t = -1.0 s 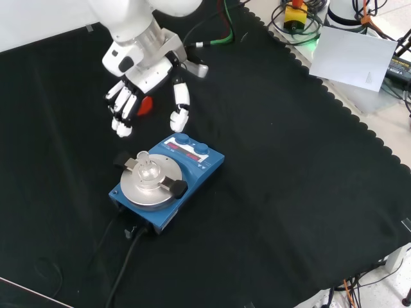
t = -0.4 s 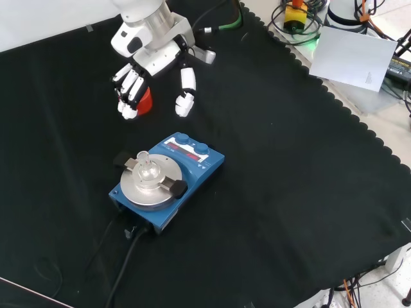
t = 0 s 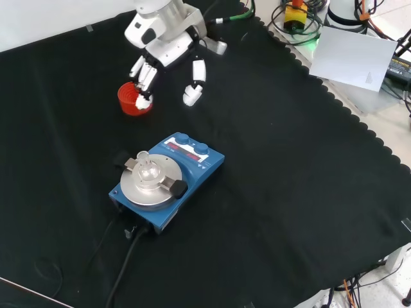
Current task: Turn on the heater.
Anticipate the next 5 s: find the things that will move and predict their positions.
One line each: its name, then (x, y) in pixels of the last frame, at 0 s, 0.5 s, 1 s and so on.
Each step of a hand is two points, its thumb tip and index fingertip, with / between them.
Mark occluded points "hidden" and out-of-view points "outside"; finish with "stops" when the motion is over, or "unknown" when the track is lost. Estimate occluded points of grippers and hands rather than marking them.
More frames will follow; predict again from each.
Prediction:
white five-fingered robot hand: (188, 103)/(142, 106) (202, 94)/(161, 101) (212, 93)/(178, 104) (215, 93)/(187, 108) (213, 92)/(190, 115) (214, 96)/(189, 122) (215, 99)/(191, 127) (217, 102)/(194, 131) (219, 106)/(198, 135) (222, 109)/(201, 139) (221, 111)/(200, 141)

